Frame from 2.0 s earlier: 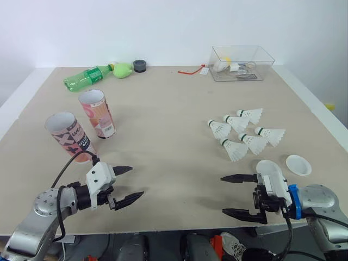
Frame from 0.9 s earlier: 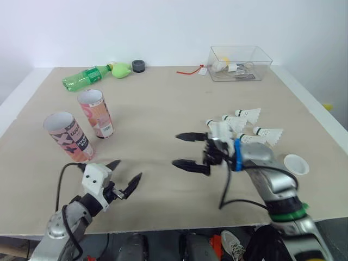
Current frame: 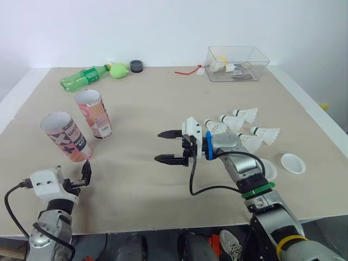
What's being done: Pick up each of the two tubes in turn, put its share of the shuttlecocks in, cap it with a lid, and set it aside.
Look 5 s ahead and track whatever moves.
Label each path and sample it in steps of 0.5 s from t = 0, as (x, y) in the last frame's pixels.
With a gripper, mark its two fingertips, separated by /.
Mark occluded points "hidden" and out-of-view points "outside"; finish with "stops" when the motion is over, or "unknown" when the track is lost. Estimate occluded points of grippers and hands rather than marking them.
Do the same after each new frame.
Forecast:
pink and navy shuttlecock tube: (66, 137) (64, 138) (72, 138) (112, 145) (144, 147) (160, 148) (163, 147) (165, 146) (168, 145) stops
left gripper: (59, 166)/(88, 160) (61, 151)/(90, 151) (71, 145)/(97, 150) (107, 149)/(122, 165) (135, 150)/(142, 171) (149, 150)/(151, 172) (151, 149)/(153, 170) (153, 149)/(155, 169) (156, 148)/(158, 168) stops
right gripper: (157, 135)/(154, 158) (164, 130)/(159, 153) (169, 132)/(163, 154) (179, 131)/(174, 153) (189, 131)/(182, 154) (201, 135)/(192, 156) (228, 144)/(215, 159) (241, 153)/(225, 163) (237, 146)/(219, 152) (232, 150)/(220, 152) (230, 151)/(226, 152)

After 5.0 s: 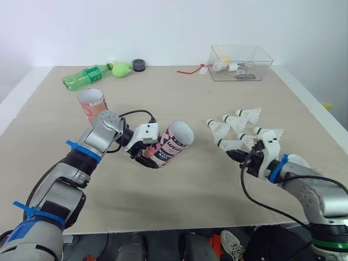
white shuttlecock: (229, 146) (223, 105) (194, 116) hidden hidden hidden hidden hidden hidden hidden hidden
white shuttlecock: (218, 129) (215, 128) (219, 128) (217, 128) (215, 127) (212, 125) (210, 124) hidden hidden hidden hidden
right gripper: (230, 151)/(226, 152) (229, 114)/(226, 117) (202, 117)/(201, 129) (206, 116)/(203, 136) (226, 123)/(210, 131) (218, 125)/(208, 130) (210, 128)/(207, 129) (203, 126)/(202, 132) (197, 124)/(198, 135) (203, 123)/(202, 137) (256, 126)/(239, 135)

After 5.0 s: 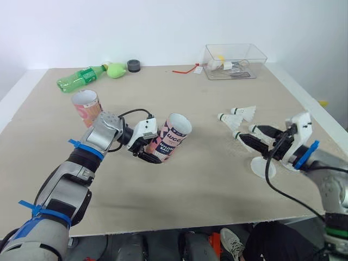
pink and navy shuttlecock tube: (169, 138) (170, 139) (170, 139) (170, 139) (170, 139) (171, 138) (172, 138) (175, 138) stops
white shuttlecock: (248, 140) (247, 140) (246, 138) (245, 135) (244, 130) (212, 120) (189, 110) (182, 129) (183, 130) hidden hidden
left gripper: (159, 142)/(162, 162) (160, 143)/(163, 164) (160, 144)/(163, 164) (160, 144)/(162, 164) (159, 144)/(162, 164) (161, 143)/(164, 164) (163, 142)/(165, 163) (164, 143)/(167, 163) stops
right gripper: (256, 126)/(239, 135) (257, 134)/(240, 138) (254, 137)/(237, 138) (249, 136)/(236, 136) (244, 134)/(239, 136) (217, 124)/(212, 130) (198, 113)/(190, 122) (201, 95)/(205, 126) (234, 111)/(233, 139) (199, 121)/(200, 133) (175, 136)/(177, 139)

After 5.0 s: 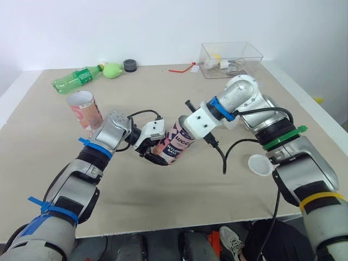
pink and navy shuttlecock tube: (177, 140) (172, 140) (178, 139) (181, 142) (184, 145) (186, 149) (184, 150) (182, 151) (180, 151) (179, 148) (181, 143)
white shuttlecock: hidden hidden (184, 130) (185, 132) (186, 134) (187, 138) (184, 140) (183, 143) (181, 142) (180, 140) (182, 134)
round white lid: (260, 165) (257, 164) (264, 166) (262, 165) (260, 164) (259, 164) (259, 164) (258, 163) (256, 163) (244, 150) (218, 120)
left gripper: (166, 144)/(168, 165) (163, 144)/(166, 164) (168, 143)/(171, 163) (174, 146)/(180, 166) (180, 149)/(189, 168) (184, 152)/(193, 172) (182, 153)/(191, 172) (179, 154)/(188, 173) (177, 154)/(187, 173) (177, 152)/(187, 170) (179, 146)/(189, 164)
right gripper: (175, 136)/(177, 139) (169, 139)/(171, 141) (194, 94)/(195, 97) (224, 116)/(224, 127) (254, 139)/(253, 158) (259, 147)/(256, 168) (253, 144)/(252, 165) (252, 147)/(254, 162) (253, 152)/(255, 157) (239, 139)/(240, 142) (211, 107)/(213, 110)

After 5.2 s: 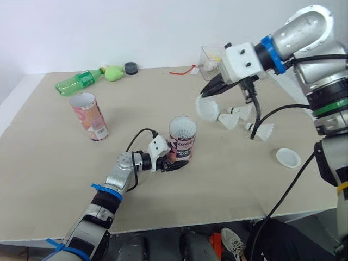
round white lid: (208, 108) (184, 120) (185, 122) (186, 123) (191, 118) (189, 121) (185, 126) stops
right gripper: (200, 94)/(202, 97) (175, 105)/(177, 109) (176, 109)/(178, 112) (177, 111)/(180, 114) (181, 105)/(184, 108) (177, 111)/(179, 114) (171, 120)/(173, 123) (172, 119)/(175, 122) (169, 115)/(177, 123) (173, 96)/(179, 104) (176, 94)/(177, 99)

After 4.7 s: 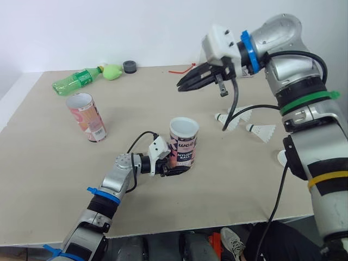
pink and navy shuttlecock tube: (183, 143) (182, 144) (181, 144) (180, 145) (182, 145) (185, 150) (183, 149) (181, 150) (180, 152) (177, 152) (176, 152)
round white lid: (184, 127) (183, 128) (182, 128) (181, 129) (183, 129) (187, 136) (185, 135) (182, 136) (182, 138) (178, 138) (177, 138)
left gripper: (181, 147)/(190, 167) (180, 148)/(190, 168) (180, 148)/(189, 168) (179, 149)/(188, 169) (180, 149)/(189, 169) (180, 152)/(190, 174) (171, 154)/(180, 175) (164, 156)/(172, 176) (161, 158)/(169, 178) (160, 159)/(167, 179) (154, 156)/(164, 177)
right gripper: (177, 85)/(178, 90) (175, 100)/(177, 105) (173, 115)/(175, 119) (171, 130)/(173, 133) (182, 106)/(183, 117) (212, 129)/(209, 151) (196, 147)/(192, 168) (187, 154)/(180, 175) (182, 156)/(174, 178) (176, 156)/(167, 177) (174, 156)/(164, 177)

